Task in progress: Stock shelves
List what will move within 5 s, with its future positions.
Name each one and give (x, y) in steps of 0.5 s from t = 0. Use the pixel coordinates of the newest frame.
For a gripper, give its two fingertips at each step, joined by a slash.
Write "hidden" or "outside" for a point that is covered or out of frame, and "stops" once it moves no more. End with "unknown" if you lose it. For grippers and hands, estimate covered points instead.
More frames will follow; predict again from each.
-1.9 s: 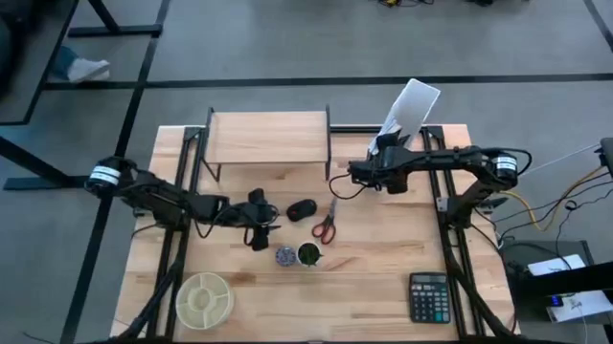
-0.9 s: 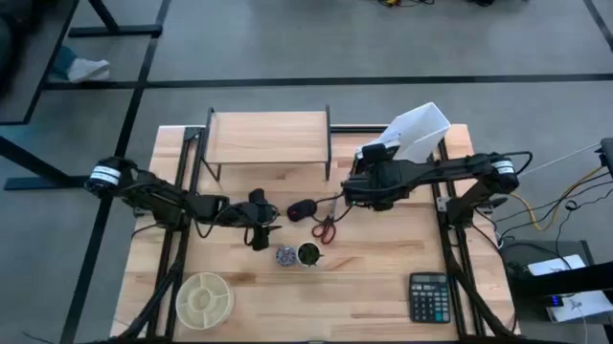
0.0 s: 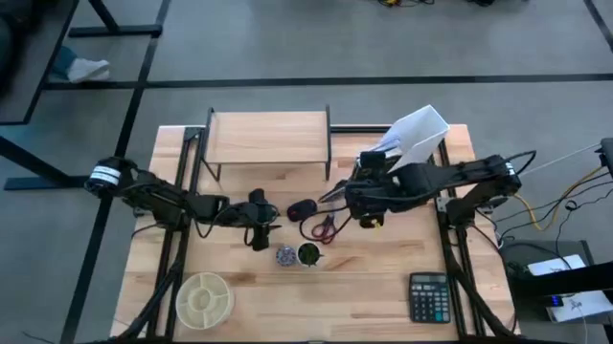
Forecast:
silver calculator: hidden hidden (373, 282) (383, 299) (370, 297) (357, 286) (360, 282) (372, 285) (379, 287) stops
right gripper: (365, 197)/(371, 201) (367, 236)/(372, 239) (371, 267)/(376, 270) (378, 285)/(383, 288) (369, 288)/(374, 291) (360, 281)/(364, 285) (362, 279)/(367, 283) (370, 285)/(378, 292) (371, 269)/(382, 277) (361, 221)/(374, 227) (358, 190)/(370, 196)

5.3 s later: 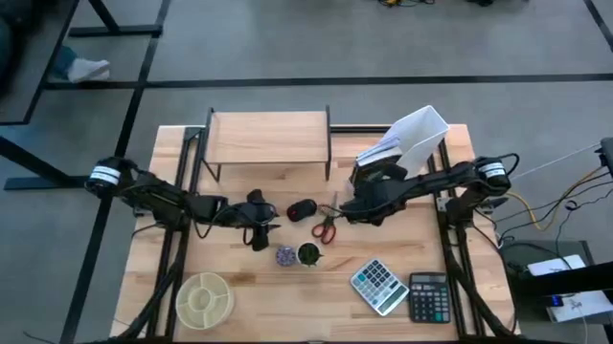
white file holder: (398, 153) (404, 151) (409, 149) (410, 148) (410, 148) (409, 147) (402, 144) stops
black paperback book: (377, 172) (383, 173) (388, 173) (391, 172) (391, 172) (391, 171) stops
teal and gray notebook bundle: (377, 160) (383, 160) (389, 160) (392, 160) (392, 160) (391, 159) (388, 156) stops
right gripper: (358, 184)/(372, 190) (366, 180)/(379, 186) (381, 180)/(393, 186) (393, 187)/(403, 194) (389, 186)/(398, 193) (378, 178)/(388, 185) (376, 174)/(387, 179) (377, 172)/(388, 177) (382, 169)/(394, 174) (383, 172)/(397, 178) (382, 168)/(398, 172)

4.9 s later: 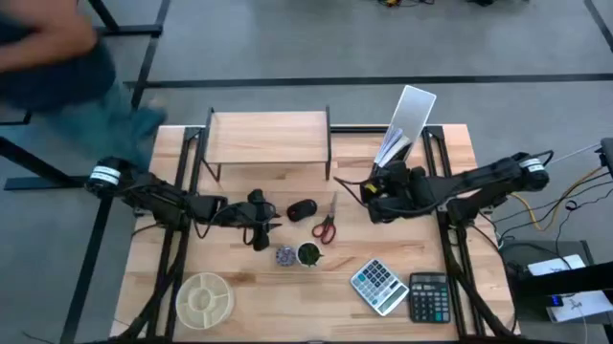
white file holder: (399, 142) (399, 142) (399, 142) (400, 142) (400, 142) (400, 141) (394, 139) (378, 137) (366, 139) stops
black paperback book: (389, 167) (389, 167) (389, 167) (390, 164) (390, 161) (390, 156) (385, 151) (382, 160) (386, 184) (397, 205) (405, 212)
teal and gray notebook bundle: (387, 155) (387, 155) (387, 155) (386, 154) (385, 153) (384, 152) (380, 149) (362, 150) (346, 154) stops
right gripper: (382, 170)/(397, 174) (382, 161)/(399, 163) (385, 159)/(400, 162) (385, 159)/(398, 162) (386, 159)/(396, 162) (386, 158)/(393, 161) (382, 152)/(388, 154) (379, 157)/(385, 159) (381, 176)/(386, 177) (386, 196)/(392, 195) (389, 209)/(393, 209)

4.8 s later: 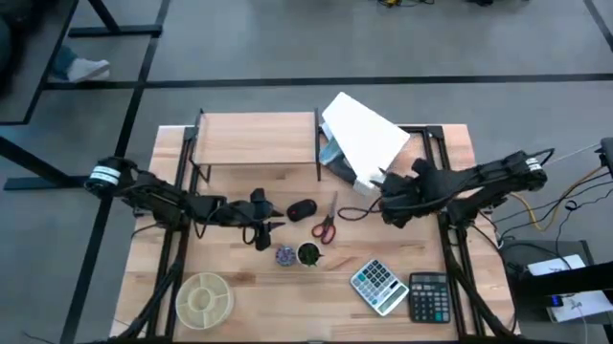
black paperback book: (404, 206) (405, 221) stops
right gripper: (390, 201)/(395, 200) (388, 222)/(392, 224) (385, 224)/(391, 229) (359, 211)/(372, 215) (355, 197)/(368, 200) (350, 183)/(363, 186) (347, 171)/(359, 174) (351, 170)/(357, 172) (355, 173)/(362, 174) (360, 176)/(366, 176) (359, 178)/(366, 177)

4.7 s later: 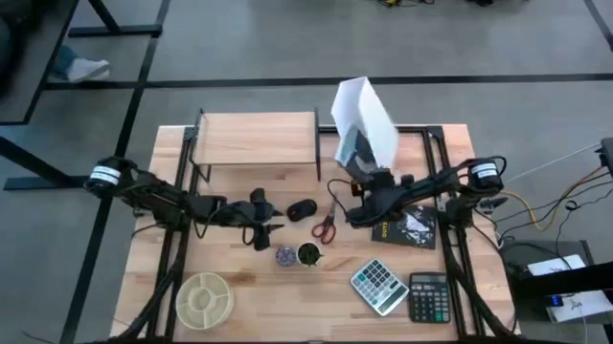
white file holder: (366, 133) (364, 135) (362, 138) (361, 139) (361, 139) (361, 139) (361, 139) (361, 138) (358, 135) (351, 136) (359, 136)
teal and gray notebook bundle: (357, 157) (356, 157) (356, 158) (355, 158) (355, 158) (355, 158) (355, 158) (355, 158) (356, 155) (360, 140) (373, 132)
right gripper: (362, 178)/(368, 177) (358, 178)/(365, 178) (353, 179)/(363, 179) (351, 184)/(363, 182) (349, 188)/(364, 184) (349, 180)/(363, 177) (349, 171)/(361, 169) (352, 169)/(358, 168) (357, 165)/(362, 163) (366, 153)/(371, 151) (380, 146)/(385, 144)

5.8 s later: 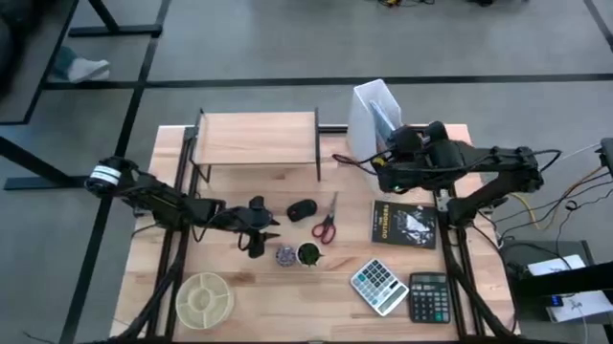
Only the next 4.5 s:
teal and gray notebook bundle: (389, 135) (386, 109) (367, 148) (382, 183) (395, 205) (397, 217) stops
right gripper: (392, 143)/(397, 141) (398, 124)/(402, 121) (388, 150)/(392, 147) (387, 179)/(392, 178) (381, 202)/(386, 201) (372, 218)/(376, 220) (373, 225)/(378, 230) (377, 215)/(384, 221) (381, 199)/(391, 204) (383, 183)/(394, 187)

